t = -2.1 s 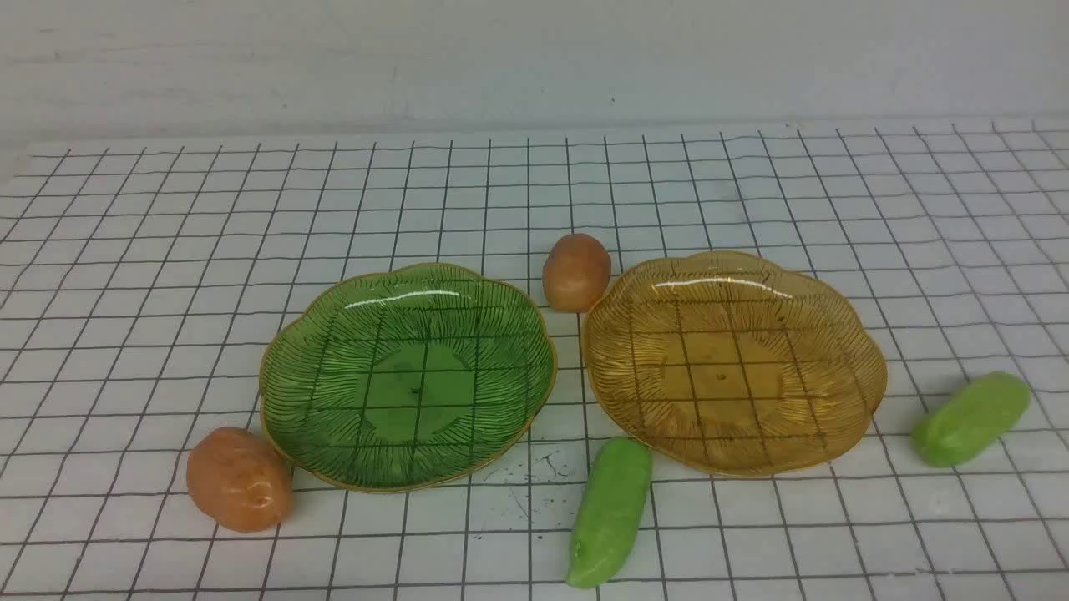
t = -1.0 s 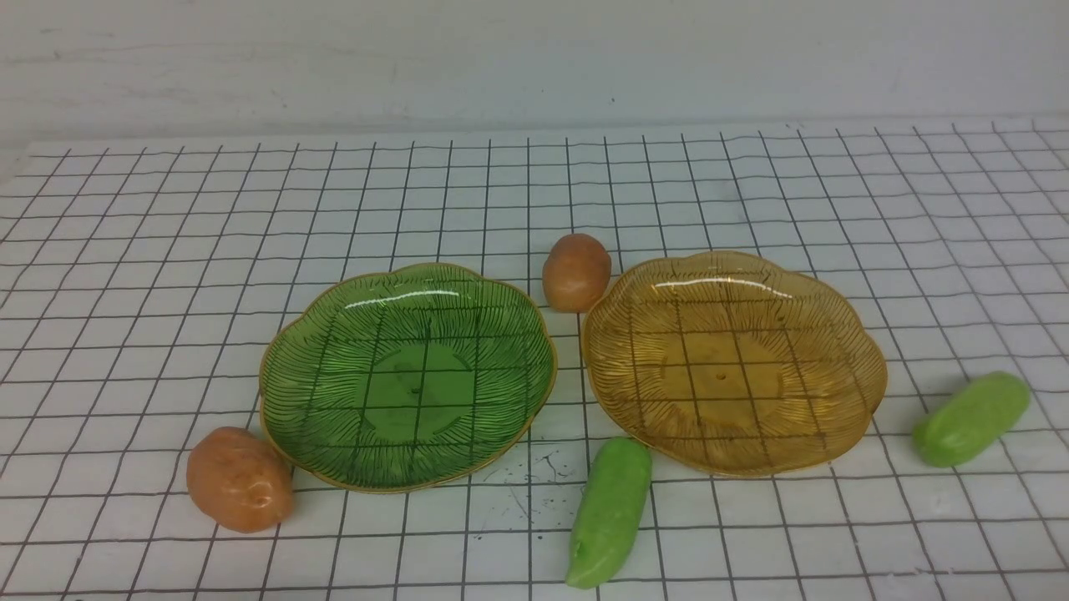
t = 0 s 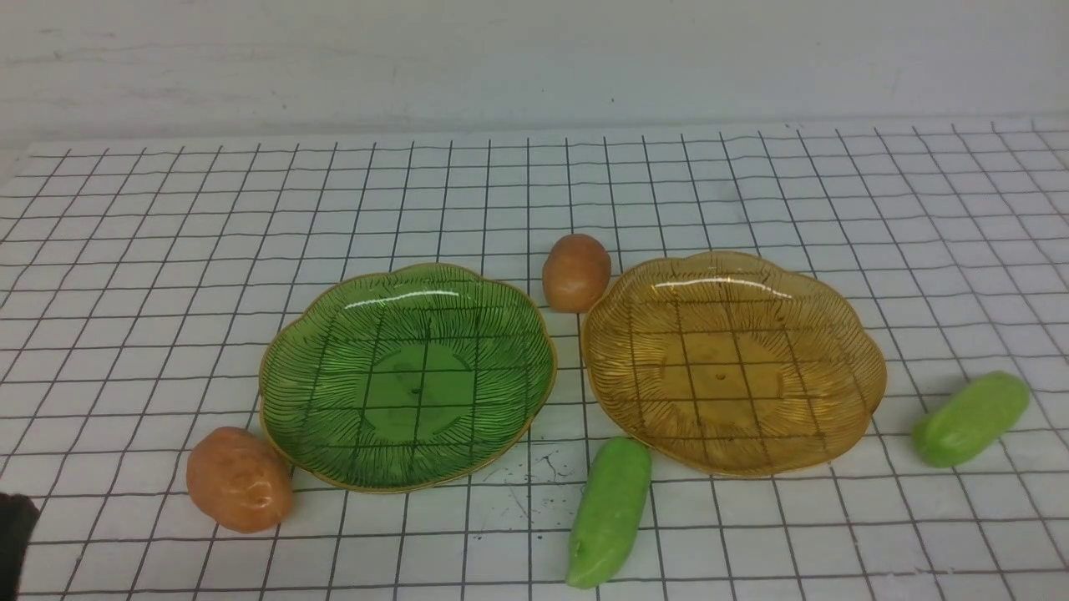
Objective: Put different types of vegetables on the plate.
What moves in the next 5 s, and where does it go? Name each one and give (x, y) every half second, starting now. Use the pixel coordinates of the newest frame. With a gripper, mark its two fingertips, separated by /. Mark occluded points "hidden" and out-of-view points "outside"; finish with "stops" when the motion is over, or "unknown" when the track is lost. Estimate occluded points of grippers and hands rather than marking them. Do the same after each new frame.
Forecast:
large brown potato: (239, 479) (239, 479) (239, 479) (239, 479) (239, 481) (239, 482) (224, 491) (244, 377) (460, 383) (676, 389) (729, 339)
robot's left gripper: (34, 520)/(34, 520) outside outside (211, 481)/(212, 481) (143, 420)/(152, 415) (172, 485)/(245, 425) (194, 500)/(250, 451) (211, 371)/(274, 340) (628, 280)/(693, 296) (660, 346)/(726, 370) (588, 172)/(660, 178)
robot's right gripper: outside outside outside outside outside (1063, 413)/(1063, 413) (1063, 413)/(1063, 413) (1063, 413)/(1063, 413) (1062, 416)/(1062, 416) (1060, 423)/(1060, 423) (1059, 431)/(1059, 431)

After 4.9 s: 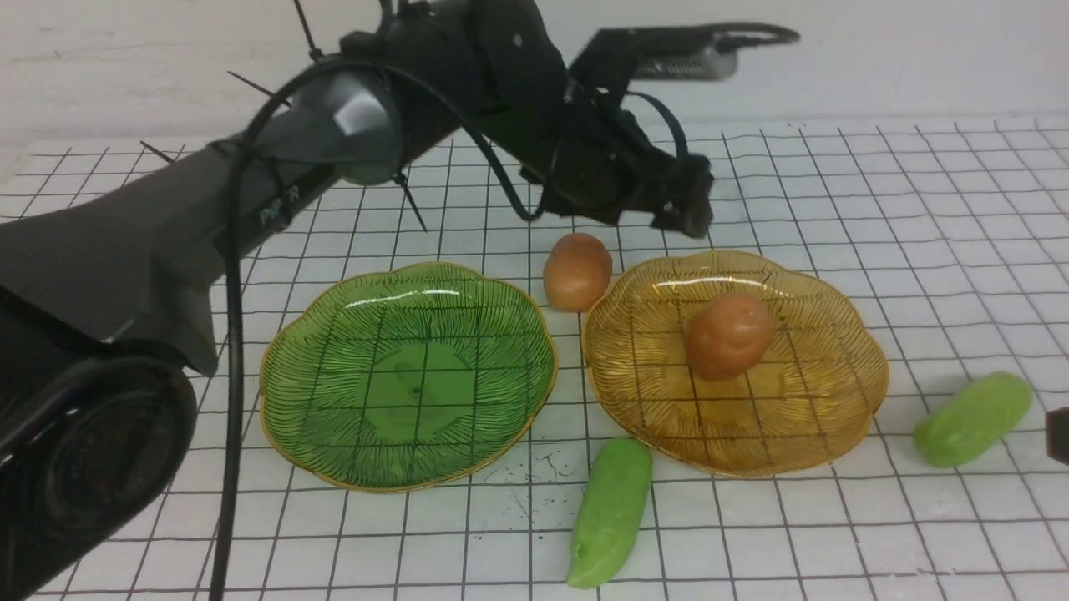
large brown potato: (730, 336) (723, 351) (698, 396) (724, 394) (718, 401) stops
small brown potato: (576, 272) (576, 272) (588, 269) (615, 244) (651, 231) (651, 279) (651, 328) (651, 337) stops
green cucumber: (970, 419) (970, 419) (970, 419) (970, 419) (970, 419) (970, 419) (970, 419) (973, 419) (977, 419) (838, 408) (602, 390)
robot's left gripper: (622, 210)/(698, 221) (539, 231)/(598, 234) (562, 261)/(620, 264) (567, 226)/(614, 231) (645, 254)/(692, 273) (624, 277)/(687, 304) (513, 77)/(513, 77) (379, 119)/(379, 119) (272, 197)/(272, 197) (256, 188)/(256, 188) (252, 191)/(252, 191)
robot's right gripper: (1060, 429)/(1060, 429) (1067, 450)/(1067, 450) outside outside (1067, 447)/(1067, 447) (1040, 440)/(1040, 440) outside (1025, 333)/outside (946, 394)/(1032, 426) (962, 309)/(1018, 322) (523, 288)/(572, 288)

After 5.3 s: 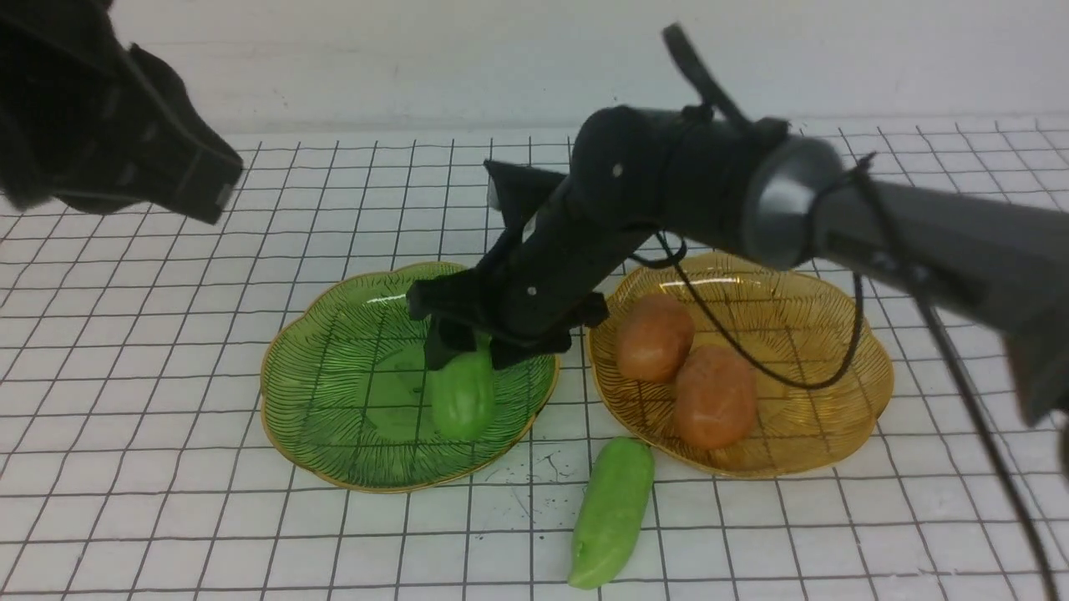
green cucumber: (461, 379) (381, 398) (332, 409) stops
green cucumber: (610, 511) (610, 511) (608, 512) (605, 513) (566, 478) (474, 389) (436, 369) (397, 350) (389, 346) stops
robot's left gripper: (224, 175)/(224, 175) (73, 204)/(73, 204) outside outside outside outside outside outside outside outside outside
robot's right gripper: (433, 350)/(487, 350) (469, 305)/(538, 297) (576, 459)/(642, 443) (580, 534)/(662, 520) (556, 558)/(608, 549) (442, 429)/(496, 421) (380, 362)/(456, 345) (428, 168)/(451, 165) outside outside outside

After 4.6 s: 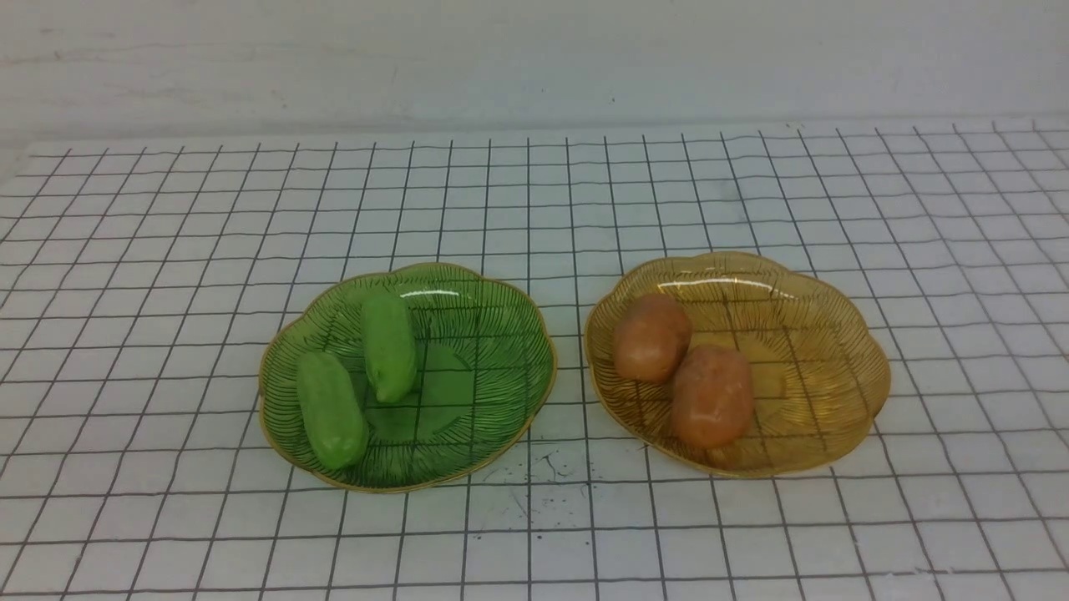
robot's left gripper: outside outside outside (18, 521)/(18, 521) outside stops

